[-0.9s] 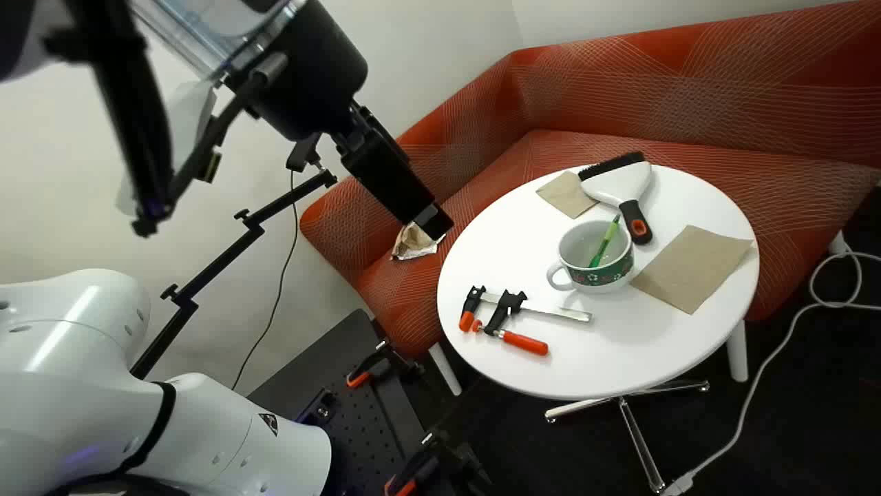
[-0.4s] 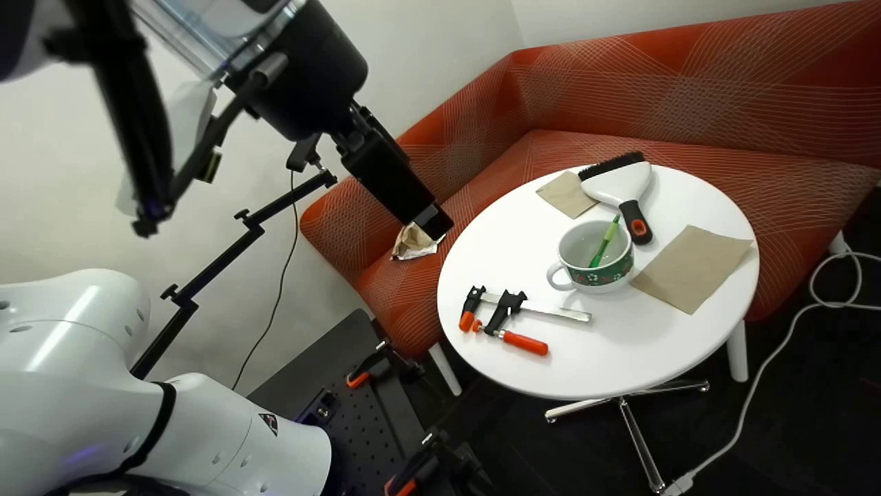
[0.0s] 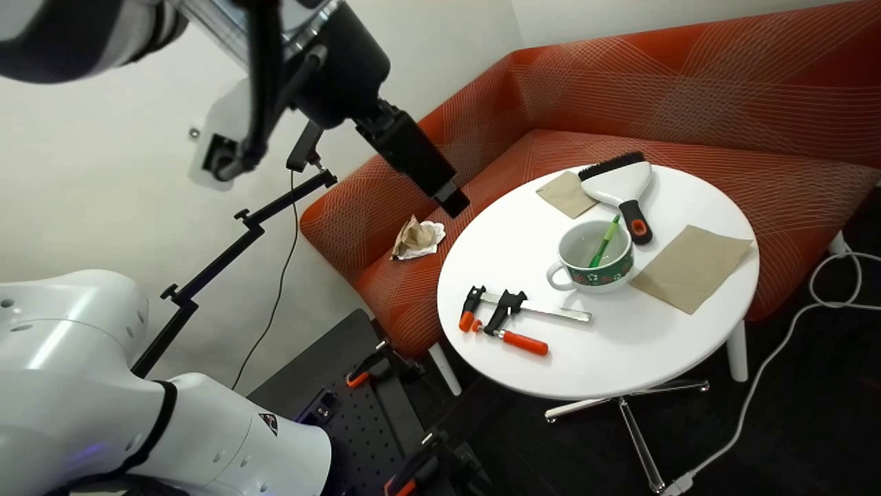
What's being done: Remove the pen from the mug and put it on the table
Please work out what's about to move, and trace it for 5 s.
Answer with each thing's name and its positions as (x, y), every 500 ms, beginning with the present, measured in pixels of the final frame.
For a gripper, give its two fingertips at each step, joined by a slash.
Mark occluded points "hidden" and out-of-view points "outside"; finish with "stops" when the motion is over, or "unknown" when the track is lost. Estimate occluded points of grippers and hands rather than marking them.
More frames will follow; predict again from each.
green pen: (604, 242) (604, 242) (604, 242) (604, 242) (604, 242) (604, 242) (604, 242) (604, 242) (604, 242) (592, 227) (551, 206)
gripper: (462, 206)/(425, 176) (514, 195)/(476, 178) (568, 213)/(531, 193) (591, 224)/(555, 203) (590, 227)/(555, 205) (592, 240)/(561, 221) (608, 248)/(583, 232) (619, 253)/(598, 241) (618, 253)/(610, 249) (609, 224)/(605, 222) (567, 180)/(562, 179)

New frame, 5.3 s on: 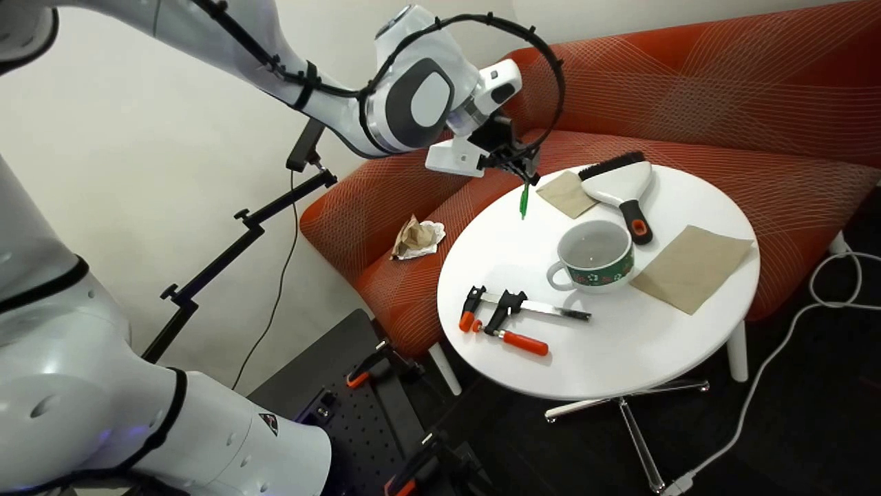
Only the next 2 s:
green pen: (526, 194) (487, 215) (484, 226) (492, 236) (490, 238)
gripper: (538, 180)/(534, 180) (495, 205)/(491, 205) (489, 217)/(485, 217) (498, 221)/(484, 221) (504, 212)/(474, 213)

